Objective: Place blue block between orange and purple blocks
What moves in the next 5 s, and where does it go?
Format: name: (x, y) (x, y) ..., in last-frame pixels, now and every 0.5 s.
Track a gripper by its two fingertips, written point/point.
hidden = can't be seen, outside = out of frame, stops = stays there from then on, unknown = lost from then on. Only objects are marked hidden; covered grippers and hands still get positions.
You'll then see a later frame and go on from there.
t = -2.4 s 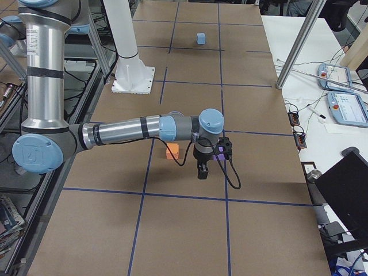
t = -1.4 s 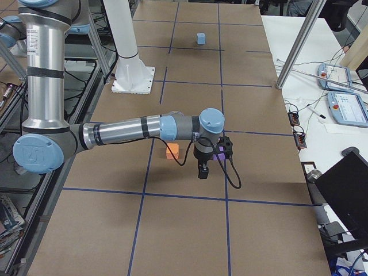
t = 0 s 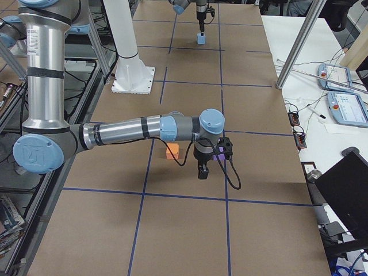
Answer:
light blue block: (201, 39) (201, 39) (202, 39) (205, 47) (206, 59) (199, 78) (199, 82) (201, 81) stops
left gripper: (202, 179)/(203, 174) (202, 180)/(203, 175) (201, 181)/(202, 175) (201, 181)/(202, 176) (201, 181)/(202, 176) (201, 181)/(202, 176) (203, 178)/(205, 173) (208, 172)/(210, 167) (213, 166)/(215, 161) (211, 135)/(213, 131) (210, 105)/(211, 101)
right gripper: (202, 36)/(202, 33) (201, 39)/(201, 36) (200, 43)/(200, 39) (203, 51)/(203, 47) (203, 63)/(203, 58) (196, 83)/(196, 78) (197, 83)/(198, 78) (202, 76)/(202, 72) (206, 69)/(207, 66) (210, 46)/(210, 43) (214, 24)/(214, 21)

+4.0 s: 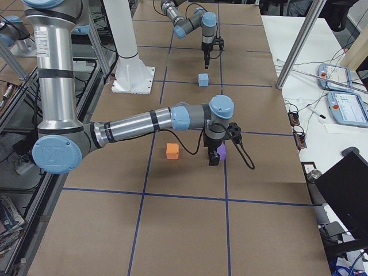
light blue block: (203, 80) (203, 80) (203, 80) (203, 80) (203, 80) (203, 80) (203, 80) (207, 97) (211, 115) (210, 129) (204, 137)
left gripper: (213, 166)/(215, 161) (211, 135)/(213, 131) (210, 105)/(211, 101) (208, 84)/(209, 81) (206, 79)/(207, 76) (204, 82)/(205, 78) (203, 85)/(204, 80) (207, 102)/(207, 97) (211, 119)/(211, 113) (210, 133)/(211, 127) (205, 141)/(206, 135)
right gripper: (206, 69)/(207, 66) (210, 46)/(210, 43) (214, 24)/(214, 21) (215, 10)/(215, 8) stops

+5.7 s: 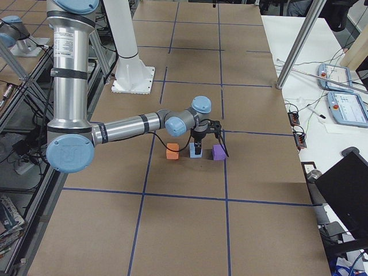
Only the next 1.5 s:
left gripper: (198, 154)/(198, 148) (201, 159)/(201, 154) (200, 171)/(201, 166) (198, 181)/(199, 175)

